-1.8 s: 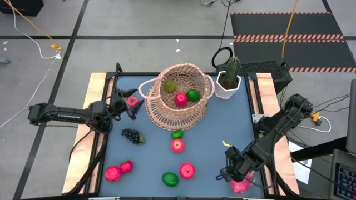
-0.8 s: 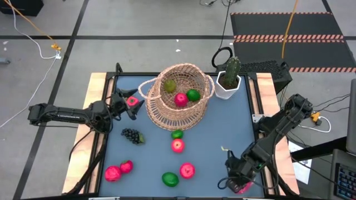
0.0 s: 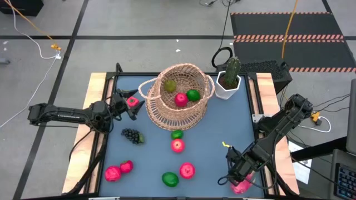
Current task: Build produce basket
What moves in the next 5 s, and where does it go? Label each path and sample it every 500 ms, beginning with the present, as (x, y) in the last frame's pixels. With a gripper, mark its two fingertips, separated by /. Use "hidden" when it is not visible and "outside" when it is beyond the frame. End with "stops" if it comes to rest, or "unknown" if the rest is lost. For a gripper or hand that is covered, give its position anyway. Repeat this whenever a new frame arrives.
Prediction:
pink dragon fruit: (241, 182) (241, 182) (241, 183) (241, 183) (241, 185) (232, 171) (208, 134) (185, 97) (177, 88) (171, 95) (170, 94)
robot's left gripper: (138, 90)/(145, 101) (138, 90)/(144, 101) (138, 90)/(144, 100) (138, 90)/(144, 100) (138, 90)/(144, 100) (138, 90)/(144, 100) (138, 90)/(144, 100) (138, 89)/(144, 100) (138, 90)/(145, 101) (139, 92)/(146, 103) (142, 102)/(147, 112)
robot's right gripper: (237, 179)/(242, 173) (237, 179)/(242, 174) (237, 179)/(241, 172) (243, 179)/(248, 173) (242, 185)/(245, 180) (238, 185)/(239, 185) (209, 153)/(209, 153) (187, 96)/(187, 96) (178, 85)/(179, 83) (175, 100)/(177, 92) (174, 151)/(173, 142)

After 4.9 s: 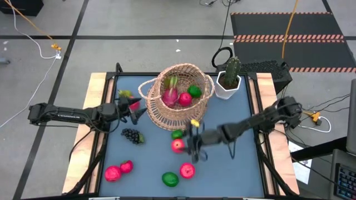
small red-orange apple: (177, 146) (177, 145) (177, 145) (177, 145) (176, 146) (172, 146) (167, 133) (170, 111) (175, 94) (186, 102) (187, 102)
red pomegranate: (185, 99) (185, 99) (185, 99) (185, 99) (185, 99) (185, 99) (186, 100) (186, 100) (188, 99) (196, 94) (196, 94)
dark green lime: (194, 91) (194, 91) (194, 91) (194, 91) (194, 91) (194, 91) (194, 91) hidden hidden (195, 83) (194, 82)
robot's left gripper: (141, 100)/(147, 109) (142, 107)/(147, 117) (142, 108)/(147, 117) (141, 105)/(146, 115) (140, 106)/(146, 115) (139, 105)/(145, 113) (138, 103)/(145, 112) stops
robot's right gripper: (174, 146)/(173, 137) (175, 145)/(177, 133) (178, 147)/(180, 134) (174, 153)/(176, 140) (174, 153)/(175, 142) (174, 148)/(172, 133) (162, 119)/(166, 105) (174, 86)/(181, 77) (175, 90)/(183, 78) (168, 118)/(175, 102) (179, 135)/(186, 122)

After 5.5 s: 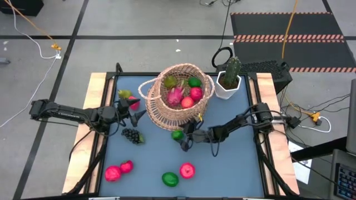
small green lime: (177, 134) (178, 134) (174, 128) (168, 112) (180, 82) (185, 87) stops
robot's right gripper: (172, 139)/(177, 127) (174, 136)/(177, 130) (169, 132)/(172, 124) (165, 109)/(169, 102) (176, 83)/(182, 76) (171, 93)/(177, 84) (168, 139)/(168, 126) (190, 175)/(186, 161) (188, 180)/(184, 164) (186, 176)/(182, 161) (186, 174)/(182, 162)

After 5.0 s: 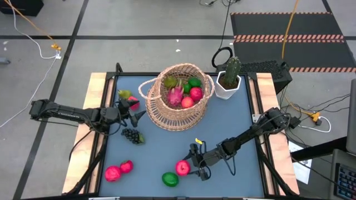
large red apple: (182, 168) (181, 165) (179, 160) (175, 135) (173, 83) (181, 77) stops
robot's left gripper: (139, 102)/(146, 111) (139, 102)/(146, 111) (138, 103)/(145, 112) (138, 104)/(145, 112) (139, 108)/(145, 116) (138, 111)/(145, 118) (138, 110)/(145, 118) (145, 119)/(147, 130) (148, 116)/(151, 128) (151, 115)/(153, 127) (150, 109)/(155, 119)
robot's right gripper: (186, 174)/(182, 162) (185, 172)/(181, 160) (182, 168)/(180, 156) (177, 155)/(177, 141) (172, 89)/(179, 78) (177, 84)/(185, 73) (174, 92)/(181, 78) (172, 149)/(171, 132) (175, 161)/(172, 146) (177, 169)/(171, 156) (179, 173)/(172, 160)

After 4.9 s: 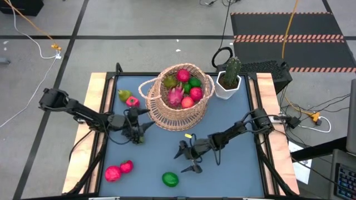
green avocado: (170, 179) (170, 179) (170, 179) (170, 179) (170, 179) (170, 179) (170, 179) (170, 179) (170, 178) (165, 176) (162, 175)
robot's left gripper: (150, 111)/(155, 121) (149, 107)/(155, 117) (150, 107)/(156, 116) (150, 111)/(155, 121) (156, 121)/(158, 133) (165, 133)/(164, 148) (171, 143)/(166, 158) (170, 150)/(165, 165) (162, 159)/(157, 176) (162, 158)/(158, 175) (164, 153)/(161, 170)
robot's right gripper: (180, 172)/(173, 159) (175, 171)/(167, 158) (178, 176)/(169, 166) (179, 172)/(171, 164) (172, 168)/(167, 160) (179, 175)/(173, 164) (178, 179)/(171, 167) (170, 178)/(167, 165) (171, 187)/(170, 172) (163, 182)/(163, 168) (163, 180)/(161, 170)

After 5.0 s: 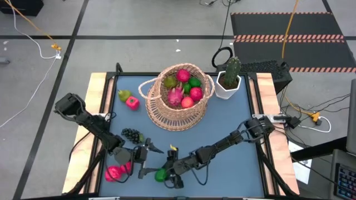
green avocado: (162, 175) (164, 132) (173, 94) (179, 81) stops
robot's left gripper: (164, 153)/(161, 170) (160, 146)/(160, 161) (158, 136)/(161, 150) (156, 132)/(161, 145) (147, 132)/(151, 144) (137, 121)/(145, 130) (140, 120)/(147, 131) (137, 122)/(145, 132) (139, 127)/(146, 137) (138, 125)/(145, 136) (131, 123)/(139, 132)
robot's right gripper: (163, 180)/(161, 170) (166, 155)/(165, 144) (171, 87)/(177, 78) (176, 88)/(184, 78) (159, 122)/(165, 108) (143, 147)/(148, 134) (139, 144)/(143, 131) (140, 142)/(142, 132) (143, 145)/(143, 145) (139, 147)/(140, 143) (135, 148)/(136, 136)

